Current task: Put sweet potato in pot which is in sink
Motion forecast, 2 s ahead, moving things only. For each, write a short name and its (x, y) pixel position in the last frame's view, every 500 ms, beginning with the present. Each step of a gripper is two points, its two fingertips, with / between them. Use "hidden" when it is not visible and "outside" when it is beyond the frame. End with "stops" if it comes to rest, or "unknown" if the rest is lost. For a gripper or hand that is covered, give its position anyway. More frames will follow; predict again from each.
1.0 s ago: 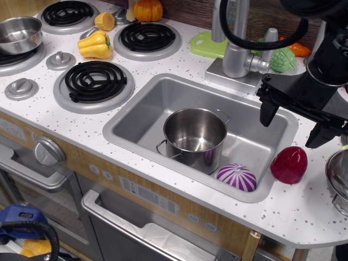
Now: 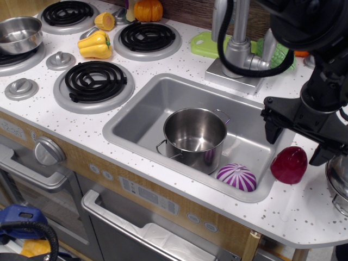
dark red sweet potato: (289, 165) (289, 164) (291, 159) (249, 135) (196, 96)
black robot gripper: (271, 142)/(314, 164) (268, 155)/(309, 174) (272, 156)/(309, 171) (234, 128)/(265, 148) (185, 86)/(209, 109)

